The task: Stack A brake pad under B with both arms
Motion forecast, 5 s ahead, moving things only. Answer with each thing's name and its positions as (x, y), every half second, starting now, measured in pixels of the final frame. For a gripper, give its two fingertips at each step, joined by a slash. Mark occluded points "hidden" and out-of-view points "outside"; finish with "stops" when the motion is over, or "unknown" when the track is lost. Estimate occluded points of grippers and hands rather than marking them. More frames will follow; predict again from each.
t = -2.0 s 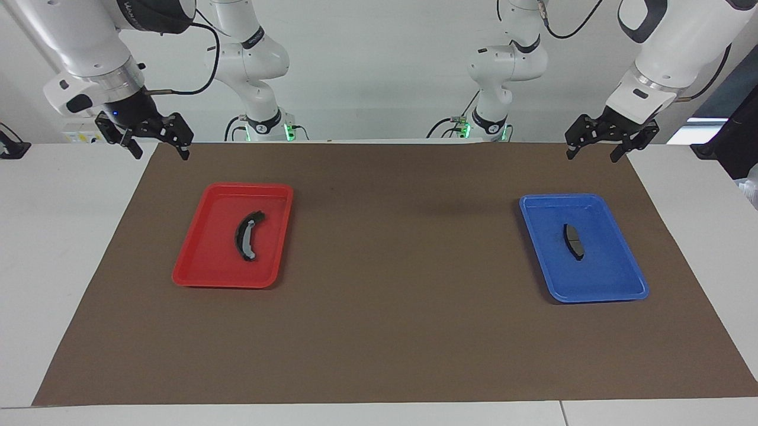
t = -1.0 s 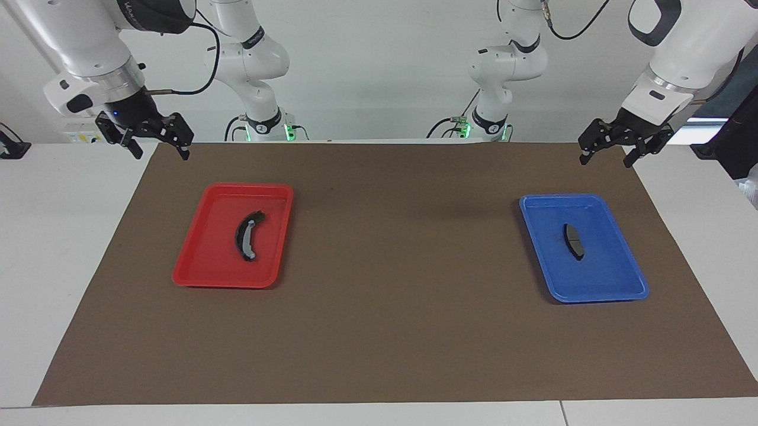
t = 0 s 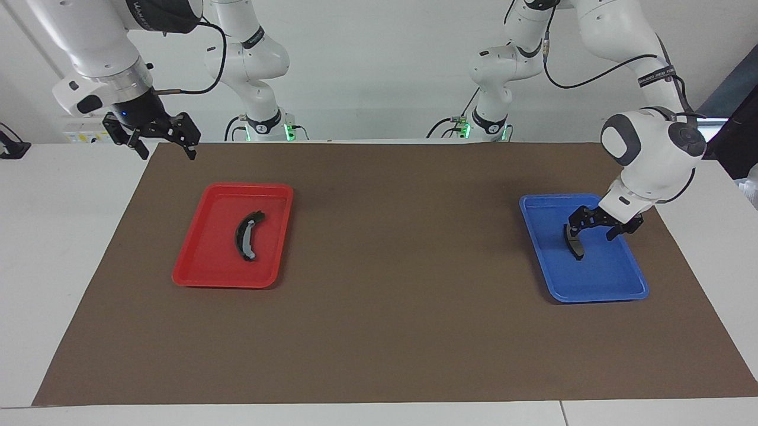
small dark brake pad: (573, 241) (573, 241) (573, 241) (573, 241) (573, 241) (571, 237) (517, 234) (444, 234) (415, 240) stops
long curved black-and-grey brake pad: (248, 235) (248, 235) (248, 235) (248, 235) (248, 235) (248, 235) (248, 235) (248, 235) (246, 235) (250, 233) (288, 225)
robot's left gripper: (577, 234)/(610, 237) (571, 238)/(603, 241) (564, 240)/(594, 243) (564, 240)/(594, 242) (564, 241)/(587, 243) (573, 239)/(585, 240) (517, 234)/(529, 233) (430, 230)/(442, 230) (406, 242)/(418, 241) (403, 246)/(433, 244) (482, 243)/(515, 241)
robot's right gripper: (146, 155)/(190, 156) (147, 155)/(191, 155) (150, 155)/(194, 156) (163, 166)/(206, 165) (190, 193)/(228, 191) (210, 220)/(244, 219) (219, 231)/(251, 230) (227, 236)/(255, 236) (235, 239)/(250, 238) (234, 237)/(249, 237) (278, 226)/(294, 225)

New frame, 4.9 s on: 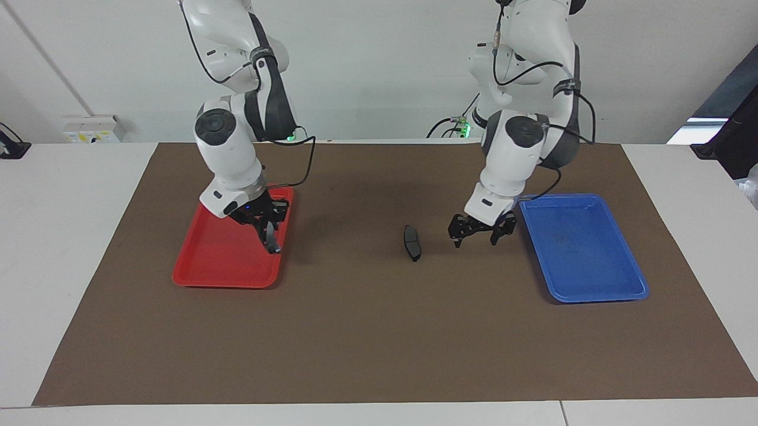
long curved black-and-grey brake pad: (270, 228) (345, 216) (393, 236) (409, 241) stops
robot's left gripper: (460, 245)/(492, 243) (546, 223)/(581, 220) (598, 170)/(635, 167) (588, 164)/(625, 161) (574, 166)/(611, 164) (574, 166)/(611, 164) (580, 169)/(618, 166) stops
robot's right gripper: (260, 229)/(276, 228) (333, 217)/(349, 214) (381, 236)/(396, 234) (398, 248)/(413, 245) (397, 248)/(412, 246) (399, 247)/(413, 244) (391, 245)/(420, 239) (336, 227)/(373, 224) (231, 175)/(273, 175) (171, 160)/(213, 161) (167, 158)/(208, 161)

